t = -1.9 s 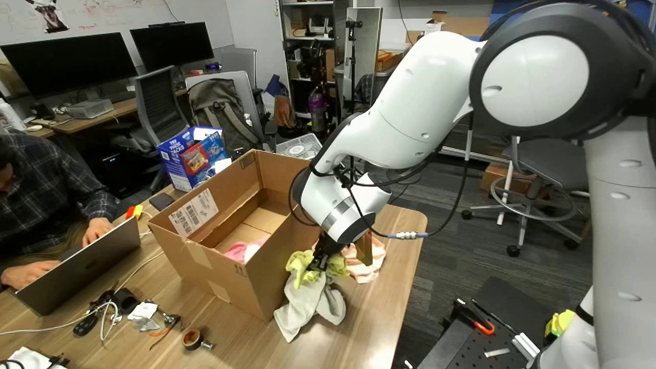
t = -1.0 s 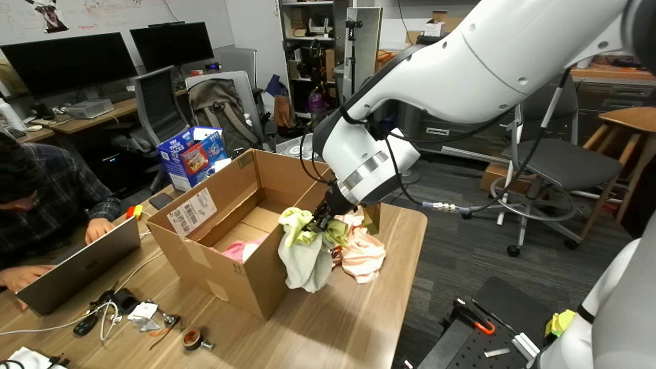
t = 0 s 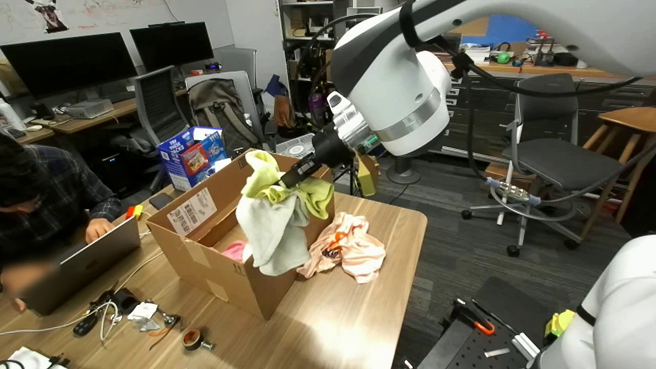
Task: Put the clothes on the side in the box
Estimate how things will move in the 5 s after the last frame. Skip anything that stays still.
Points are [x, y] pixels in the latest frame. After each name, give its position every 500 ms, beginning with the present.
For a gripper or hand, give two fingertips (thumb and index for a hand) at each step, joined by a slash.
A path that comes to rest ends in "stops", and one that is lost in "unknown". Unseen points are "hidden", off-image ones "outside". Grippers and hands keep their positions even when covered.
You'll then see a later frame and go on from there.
yellow-green cloth: [285, 184] [240, 182] [209, 159] [222, 145] [234, 139] [241, 186] [246, 245] stops
light grey cloth: [273, 233] [231, 238] [206, 215] [221, 195] [239, 188] [244, 191] hidden hidden hidden hidden hidden
human hand on the left: [41, 270]/[54, 266] [41, 270]/[54, 266] [41, 270]/[53, 267] [40, 269]/[53, 267] [41, 269]/[54, 266] [44, 264]/[58, 261] [48, 257]/[65, 254] [50, 258]/[70, 255] [51, 259]/[70, 256] [51, 261]/[68, 258] [50, 262]/[65, 260]
gripper: [278, 190]/[275, 192] [235, 191]/[229, 193] [214, 163]/[205, 164] [230, 151]/[223, 151] [247, 140]/[239, 139] [254, 144]/[230, 143] [269, 141]/[229, 140] [295, 135]/[259, 134] [324, 127]/[289, 128] [345, 142]/[312, 145] [364, 150]/[333, 159]

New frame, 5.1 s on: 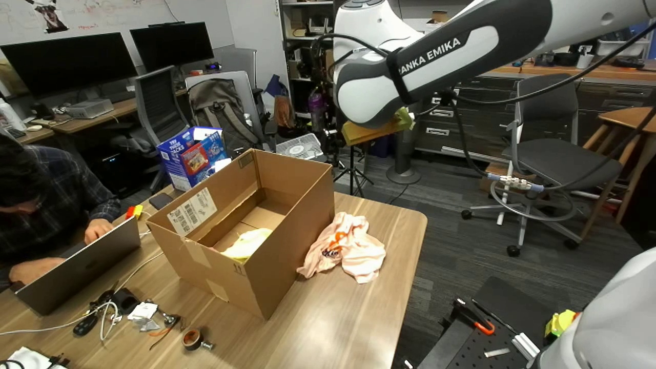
human hand on the left: [50, 262]/[65, 260] [48, 265]/[62, 263] [45, 267]/[60, 265] stops
gripper: [365, 151]/[335, 161] [376, 151]/[350, 167] [381, 151]/[359, 169] [378, 160]/[358, 178] [368, 169]/[349, 186] [374, 169]/[356, 185] [378, 181]/[361, 197] [376, 193]/[360, 209] [371, 199]/[358, 215] [365, 203]/[354, 220] [363, 204]/[353, 221]

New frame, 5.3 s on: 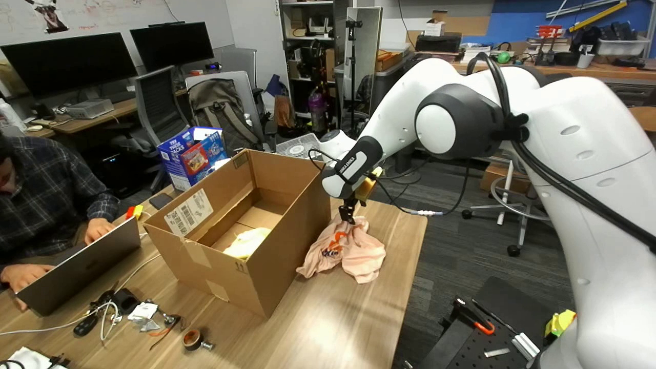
peach printed shirt: [345, 249] [345, 249] [340, 254] [337, 256] [336, 256] [333, 253] [329, 248] [328, 234] [322, 213] [302, 201] [268, 207]
gripper: [364, 206]/[354, 223] [369, 214]/[360, 231] [361, 231]/[348, 245] [357, 235]/[343, 247] [353, 238]/[346, 244] [345, 237]/[344, 238] [337, 223]/[335, 224] [335, 200]/[334, 200] [324, 172]/[322, 172] [301, 159]/[299, 159] [268, 159]/[265, 158]

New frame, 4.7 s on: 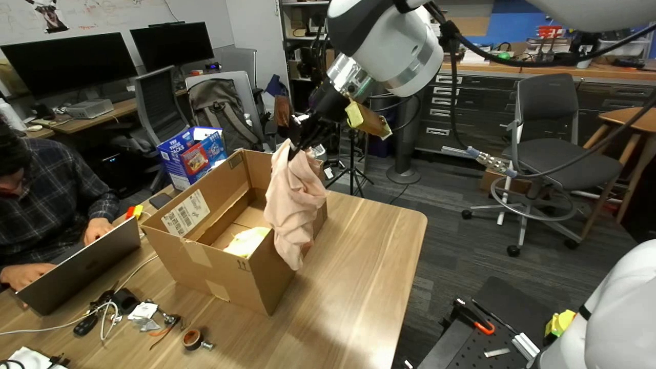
peach printed shirt: [294, 201] [255, 210] [228, 213] [221, 218] [198, 220] [128, 214] [158, 209] [189, 195] [218, 168] [241, 173] [248, 231]
gripper: [292, 158]/[290, 158] [252, 156]/[248, 155] [222, 151]/[218, 149] [210, 159]/[206, 158] [179, 152]/[173, 150] [116, 132]/[108, 129] [157, 142]/[151, 140] [185, 131]/[180, 129] [213, 104]/[210, 102] [221, 90]/[217, 87] [231, 101]/[204, 85]

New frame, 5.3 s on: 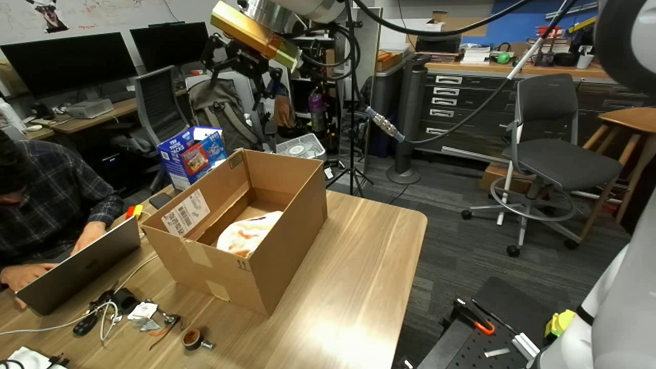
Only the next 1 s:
human hand on the right: [72, 254]/[81, 250] [81, 247]/[89, 245] [86, 243]/[94, 242]
gripper: [253, 108]/[214, 89] [315, 104]/[279, 93] [378, 99]/[346, 92]

